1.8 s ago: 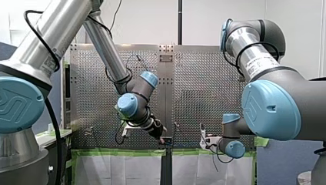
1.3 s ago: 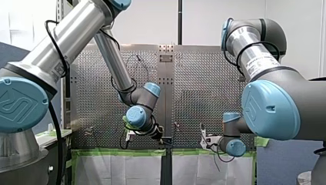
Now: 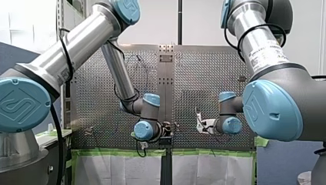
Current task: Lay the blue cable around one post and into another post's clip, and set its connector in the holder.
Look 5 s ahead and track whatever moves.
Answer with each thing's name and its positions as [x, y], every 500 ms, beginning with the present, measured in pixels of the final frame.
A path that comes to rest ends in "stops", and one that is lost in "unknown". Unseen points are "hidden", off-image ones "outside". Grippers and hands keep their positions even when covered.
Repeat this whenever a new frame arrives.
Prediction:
robot's left gripper: [169, 130] [173, 129] [174, 130] [177, 130] [174, 132] [170, 134] [171, 136] [175, 133] [175, 133] [174, 130] [172, 132]
robot's right gripper: [207, 125] [206, 124] [204, 123] [203, 122] [203, 122] [207, 121] [207, 121] [205, 121] [199, 120] [198, 120] [201, 118]

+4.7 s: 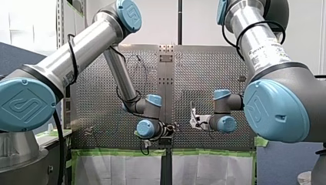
robot's left gripper: [172, 130] [173, 134] [174, 132] [175, 135] [172, 130] [167, 131] stops
robot's right gripper: [199, 120] [202, 119] [203, 124] [207, 123] [208, 121] [209, 121] [210, 123] [211, 130] [211, 128] [212, 128] [214, 128]

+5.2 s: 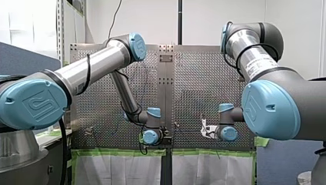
robot's left gripper: [165, 131] [165, 128] [166, 126] [165, 126] [165, 132] [166, 135] [164, 133] [166, 129] [168, 128] [170, 125] [173, 126]
robot's right gripper: [214, 130] [216, 128] [219, 129] [220, 131] stops

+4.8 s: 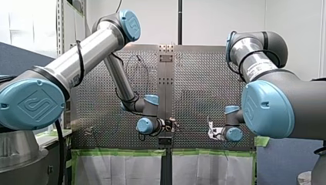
robot's left gripper: [172, 126] [173, 126] [173, 126] [173, 126] [171, 127] [161, 123] [145, 116] [139, 100] [129, 85] [126, 74] [123, 63]

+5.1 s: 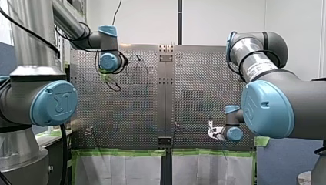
blue cable: [147, 95] [147, 95] [147, 95] [147, 95] [147, 95] [148, 95] [147, 95] [149, 95] [151, 96] [154, 95] [157, 95]
robot's left gripper: [124, 60] [129, 54] [127, 58] [129, 62] [130, 66] [128, 60] [126, 61] [127, 61] [129, 67] stops
robot's right gripper: [221, 132] [220, 132] [220, 132] [220, 132] [220, 132] [220, 132] [220, 133] [226, 128] [229, 120] [231, 105] [235, 88]

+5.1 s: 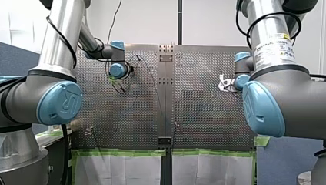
robot's right gripper: [235, 87] [239, 87] [241, 83] [244, 80] [247, 77] [247, 77] [245, 77] [246, 79] [247, 79] [245, 78] [244, 79]

